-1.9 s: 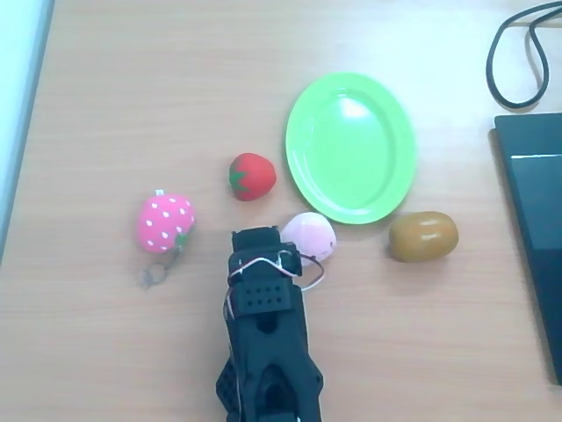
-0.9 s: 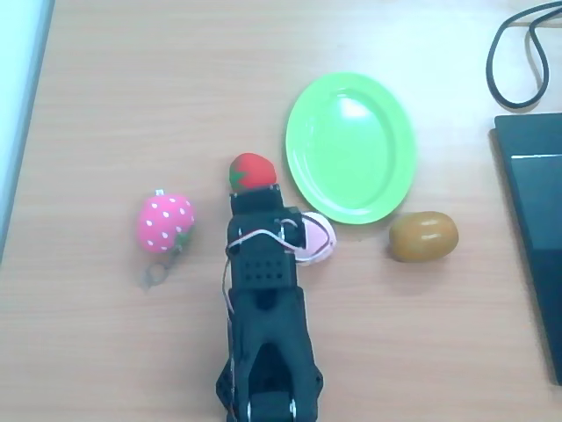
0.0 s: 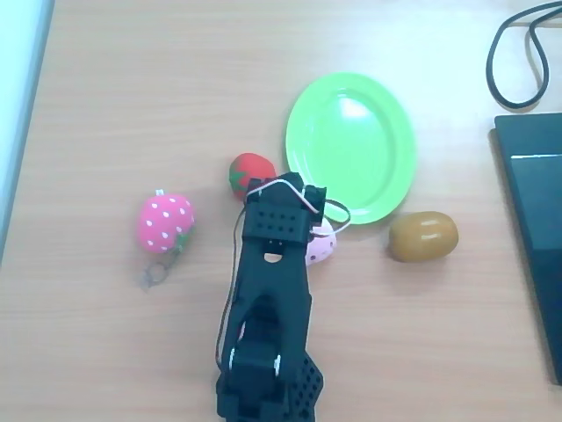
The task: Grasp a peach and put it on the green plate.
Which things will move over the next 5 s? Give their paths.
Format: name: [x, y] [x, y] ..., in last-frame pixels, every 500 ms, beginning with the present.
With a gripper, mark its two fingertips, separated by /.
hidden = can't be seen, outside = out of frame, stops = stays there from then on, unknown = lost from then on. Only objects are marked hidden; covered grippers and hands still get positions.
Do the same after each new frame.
pale pink plush peach: [309, 239] [309, 239] [309, 239] [309, 239] hidden hidden hidden hidden hidden [321, 183] [338, 148]
black robot gripper: [271, 204]/[284, 206] [278, 210]/[302, 218] [285, 216]/[320, 230] [292, 222]/[338, 242] [291, 229]/[337, 248] [290, 235]/[333, 254] [290, 240]/[325, 256] [290, 236]/[320, 248] [293, 214]/[323, 224] [304, 180]/[337, 189] [321, 146]/[355, 156]

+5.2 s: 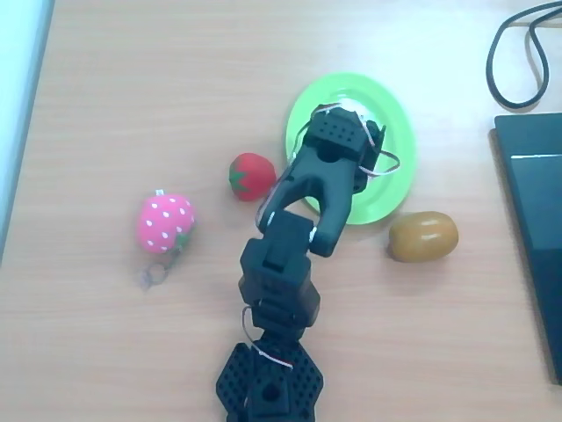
pale pink plush peach: [345, 134] [365, 156] [371, 160] stops
black robot gripper: [328, 133]/[362, 143] [348, 151]/[381, 162] [354, 155]/[386, 166] [350, 154]/[387, 167] [336, 151]/[374, 163] [321, 148]/[359, 158] [285, 153]/[311, 156] [264, 160]/[274, 161] [259, 198]/[267, 198] [261, 233]/[269, 233] [260, 253]/[268, 253]

